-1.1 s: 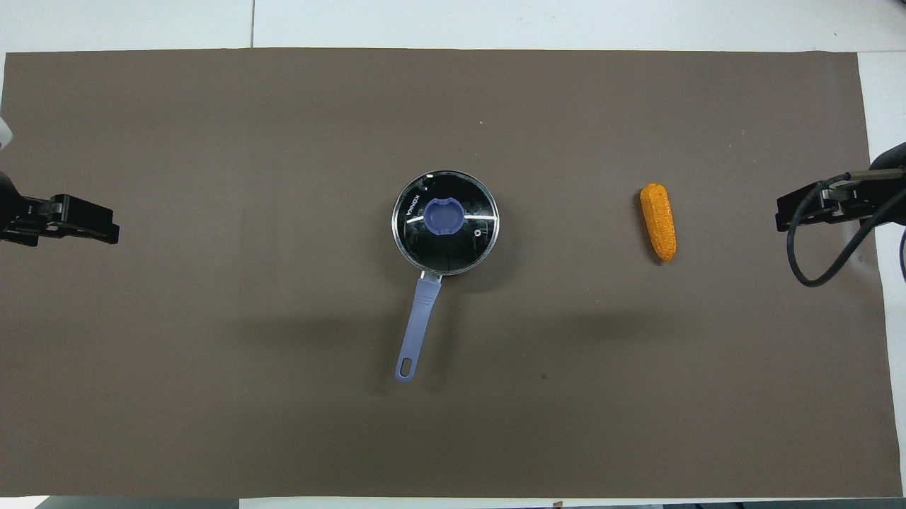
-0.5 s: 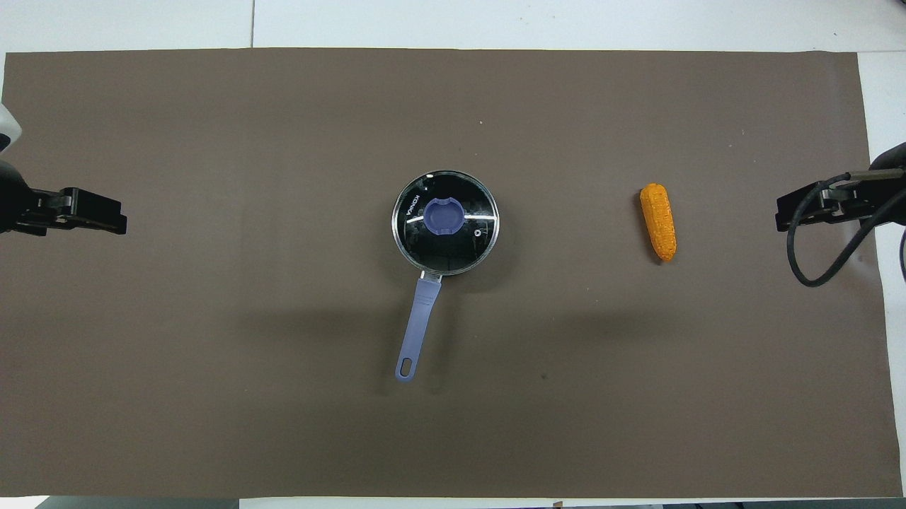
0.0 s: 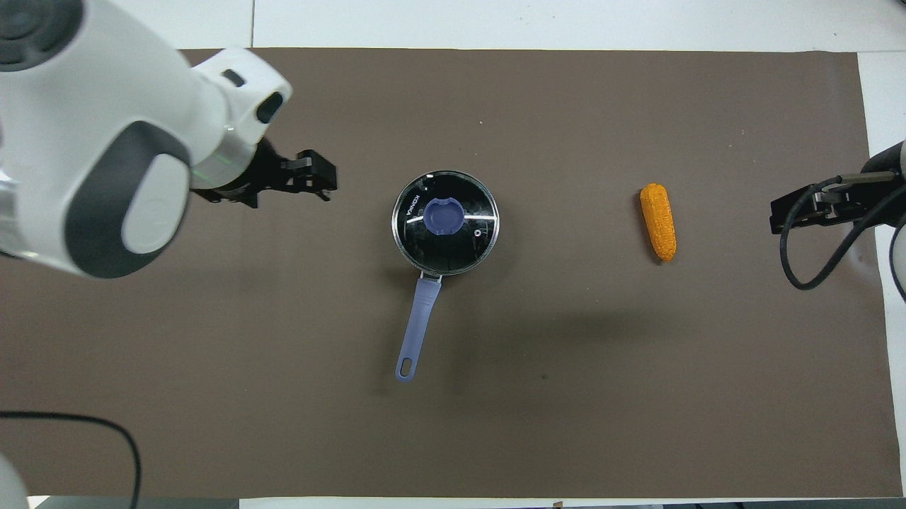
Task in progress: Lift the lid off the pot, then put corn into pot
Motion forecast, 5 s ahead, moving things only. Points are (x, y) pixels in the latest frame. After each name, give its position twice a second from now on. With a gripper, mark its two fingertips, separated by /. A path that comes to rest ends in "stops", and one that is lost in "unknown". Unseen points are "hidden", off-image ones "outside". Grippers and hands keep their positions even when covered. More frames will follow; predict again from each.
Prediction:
glass lid with blue knob: (446, 222) (446, 222) (446, 222) (446, 222) (446, 222) (446, 222) (446, 222) (446, 222) (446, 222) (447, 221) (428, 214)
orange corn cob: (658, 222) (658, 222) (658, 222) (658, 222) (658, 222) (658, 217) (644, 211) (635, 209) (630, 209) (629, 209) (620, 209)
robot's left gripper: (319, 192)/(252, 199) (437, 191)/(376, 197) (462, 201)/(403, 205) (461, 199)/(405, 204) (462, 203)/(406, 208) (465, 206)/(409, 211) (465, 209)/(412, 214) (466, 213)/(422, 217) stops
robot's right gripper: (856, 221)/(778, 224) (731, 194)/(671, 199) (681, 212)/(630, 218) (682, 223)/(635, 229) (667, 226)/(642, 229) (668, 222)/(648, 225) (653, 216)/(631, 219) (646, 214)/(624, 217) stops

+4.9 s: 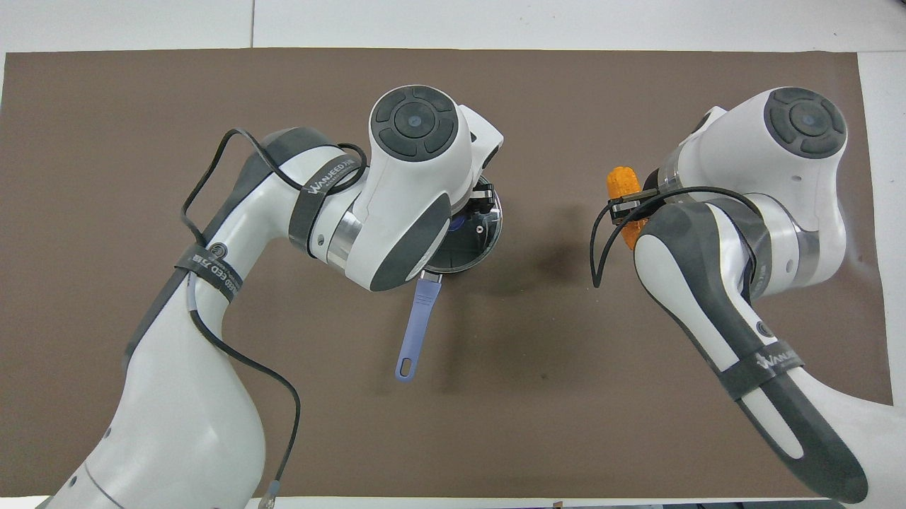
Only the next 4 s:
glass lid with blue knob: (447, 221) (379, 200) (180, 183) (142, 226) (155, 241) (163, 247) stops
orange corn cob: (628, 209) (601, 209) (481, 223) (439, 236) stops
robot's left gripper: (464, 210)/(424, 214) (393, 188)/(349, 195) (183, 173)/(141, 176) (142, 221)/(105, 223) (160, 239)/(125, 240) (165, 234)/(115, 235) (131, 187)/(69, 190) (97, 209)/(25, 213) (129, 242)/(56, 244)
robot's right gripper: (641, 214)/(619, 218) (612, 217)/(588, 220) (493, 233)/(468, 232) (451, 242)/(429, 241) (455, 237)/(426, 235) (525, 205)/(465, 198) (747, 203)/(670, 206) (866, 232)/(789, 237) (877, 233)/(802, 241)

